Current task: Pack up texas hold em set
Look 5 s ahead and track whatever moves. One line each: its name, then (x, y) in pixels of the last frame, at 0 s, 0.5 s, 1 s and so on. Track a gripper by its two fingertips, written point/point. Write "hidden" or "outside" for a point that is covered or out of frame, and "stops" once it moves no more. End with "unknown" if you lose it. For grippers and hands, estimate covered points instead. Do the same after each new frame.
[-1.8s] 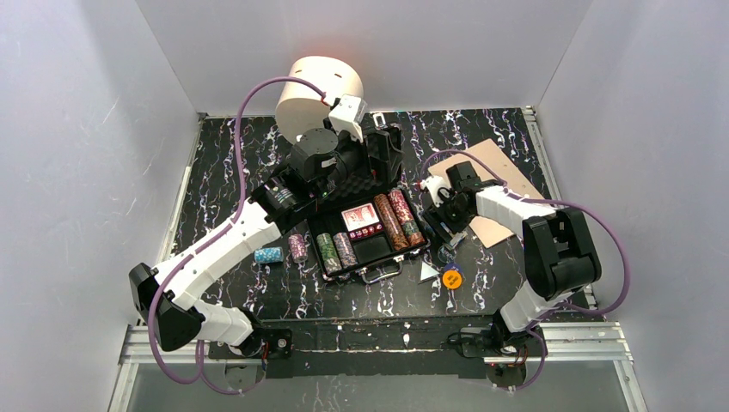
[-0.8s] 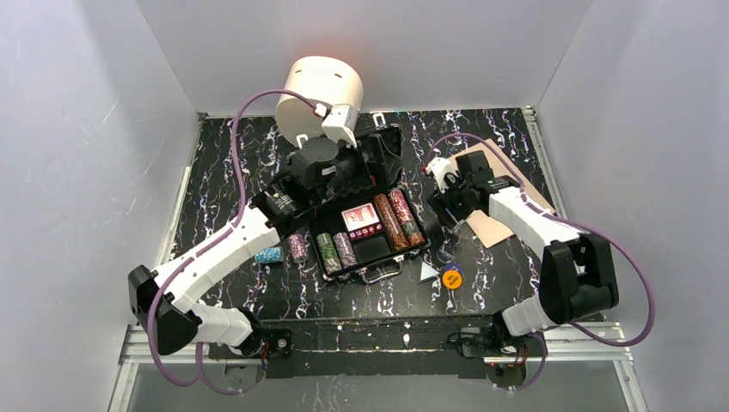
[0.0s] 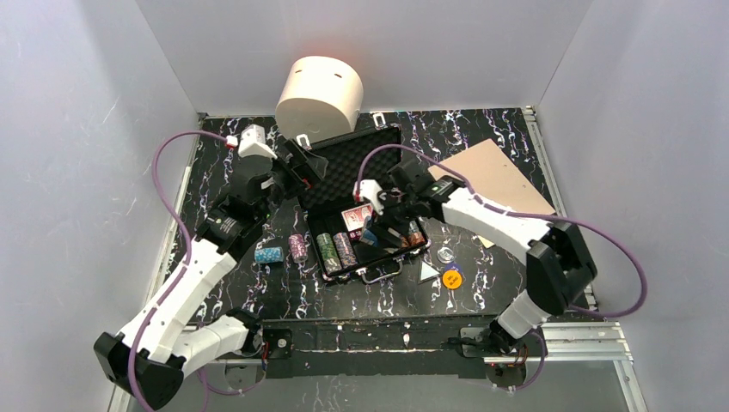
robot's left gripper: (300, 176)/(324, 159) (291, 186)/(317, 169) (290, 188)/(317, 172) (285, 188)/(313, 172) (279, 184)/(308, 169) (275, 179)/(305, 165) (276, 188)/(307, 176) (276, 194)/(306, 181) (277, 195)/(307, 183) (280, 193)/(310, 182) (292, 184)/(321, 173)
robot's right gripper: (378, 246)/(383, 224) (366, 249)/(365, 228) (371, 254)/(367, 234) (370, 252)/(364, 225) (347, 218)/(364, 197) (346, 228)/(371, 225) (352, 245)/(366, 242) (357, 249)/(368, 246) (354, 249)/(372, 244) (383, 210)/(418, 214) (444, 247)/(475, 263)

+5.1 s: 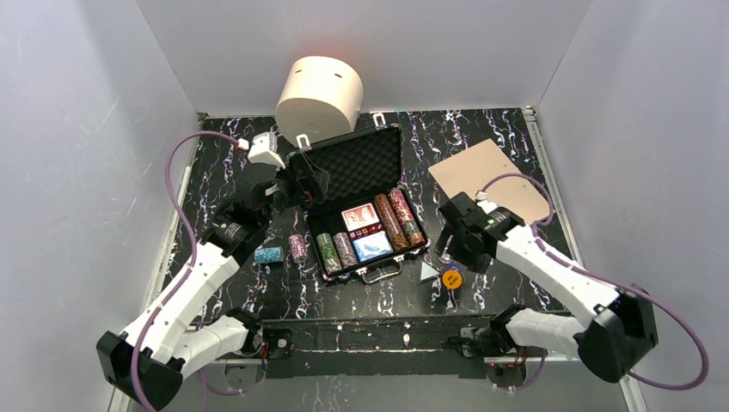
orange round blind button: (452, 279) (452, 279) (452, 279) (452, 279) (454, 282) (454, 283) (454, 283) hidden hidden hidden (517, 310)
robot's left gripper: (299, 183)/(327, 173) (310, 181)/(336, 170) (315, 181)/(341, 171) (313, 178)/(341, 168) (313, 178)/(340, 168) (313, 178)/(340, 168) (311, 180)/(339, 170) (309, 181)/(337, 171) (307, 180)/(335, 170) (307, 180)/(335, 170) (314, 182)/(341, 175)
robot's right gripper: (441, 254)/(468, 267) (419, 264)/(447, 270) (415, 268)/(441, 272) (412, 268)/(443, 270) (416, 270)/(446, 273) (419, 269)/(444, 272) (420, 269)/(441, 271) (427, 260)/(447, 262) (421, 266)/(452, 273) (419, 276)/(451, 285) (447, 249)/(474, 265)

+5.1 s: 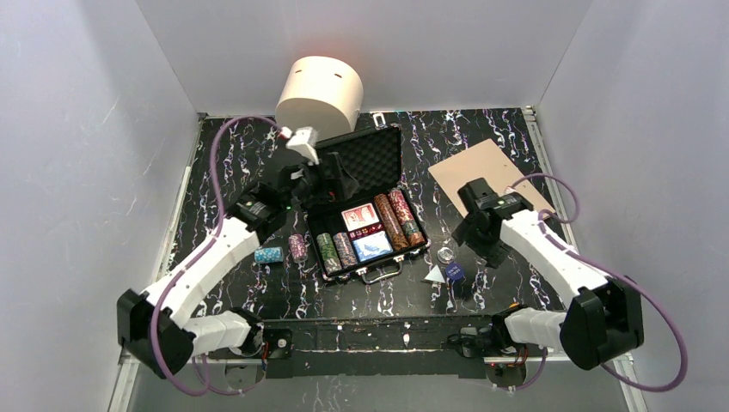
robot's left gripper: (332, 186)/(357, 183) (390, 218)/(409, 222) (392, 217)/(413, 223) (442, 249)/(457, 256) (484, 275)/(493, 279) (500, 283)/(505, 285) (511, 305)/(511, 305) (513, 318)/(513, 318) (516, 322)/(516, 322) (522, 327)/(522, 327) (519, 317)/(519, 317)
robot's right gripper: (462, 244)/(487, 264) (515, 256)/(525, 275) (536, 284)/(542, 298) (534, 254)/(545, 273) (516, 197)/(528, 216) (495, 184)/(505, 201) (491, 186)/(500, 203) (489, 192)/(496, 205) (498, 204)/(506, 215) stops

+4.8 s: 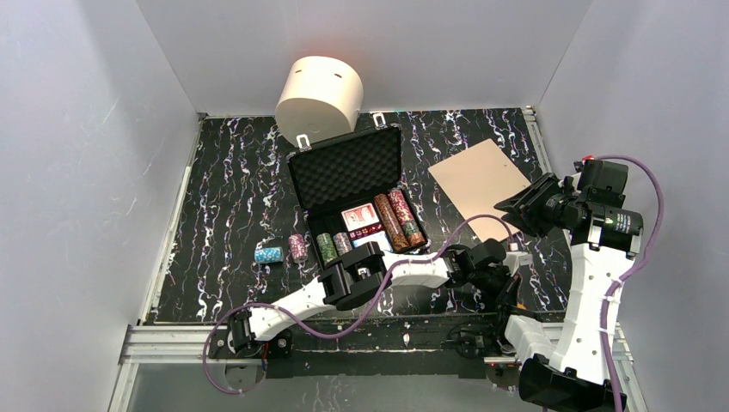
robot's left gripper: (519, 323)/(519, 323) (520, 312)/(520, 312) (521, 309)/(521, 309) (517, 297)/(520, 298) (513, 293)/(516, 294) (516, 307)/(518, 309) stops

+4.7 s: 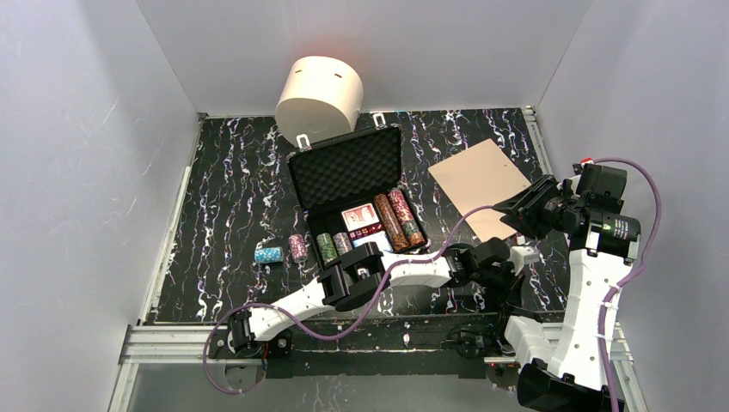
orange round blind button: hidden hidden (501, 283) (466, 250) (402, 220) (367, 209) (360, 210) (358, 213) stops
robot's left gripper: (522, 312)/(522, 312) (517, 305)/(517, 305) (503, 271)/(503, 271) (465, 241)/(465, 241) (396, 215)/(396, 215) (359, 201)/(359, 201) (356, 195)/(356, 195) (356, 201)/(356, 201) (349, 209)/(357, 203) (329, 200)/(351, 186) (312, 187)/(341, 172)
robot's right gripper: (495, 205)/(503, 217) (496, 203)/(503, 216) (495, 189)/(501, 204) (491, 182)/(496, 197) (481, 197)/(486, 213) (478, 201)/(484, 218) (474, 190)/(481, 206) (475, 187)/(482, 203) (475, 187)/(482, 202) (469, 206)/(483, 224) (430, 247)/(460, 261)

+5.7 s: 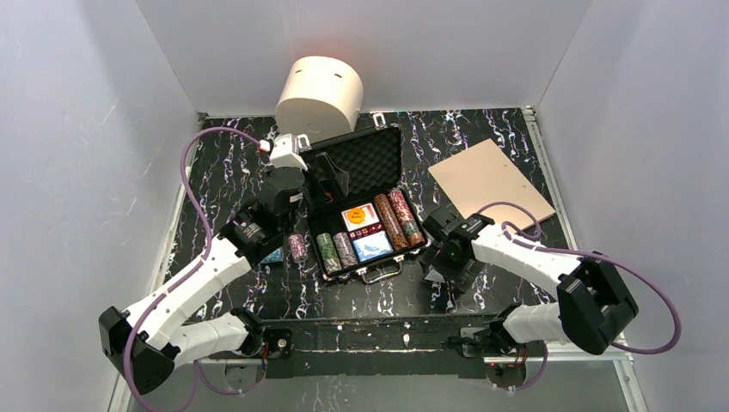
silver triangular marker: (434, 275) (434, 275) (433, 270) (432, 264) (430, 257) (385, 240) (374, 239) stops
robot's left gripper: (316, 183)/(346, 173) (315, 188)/(345, 180) (314, 190)/(344, 181) (315, 190)/(344, 182) (312, 189)/(342, 180) (293, 159)/(327, 151) (272, 154)/(307, 145) (274, 155)/(310, 147) stops
robot's right gripper: (427, 271)/(452, 290) (428, 271)/(451, 290) (426, 271)/(450, 287) (425, 268)/(446, 279) (421, 252)/(444, 264) (370, 230)/(393, 232) (363, 241)/(386, 236) (361, 241)/(388, 235) (393, 215)/(412, 217) (435, 254)/(461, 263) (432, 251)/(457, 259)

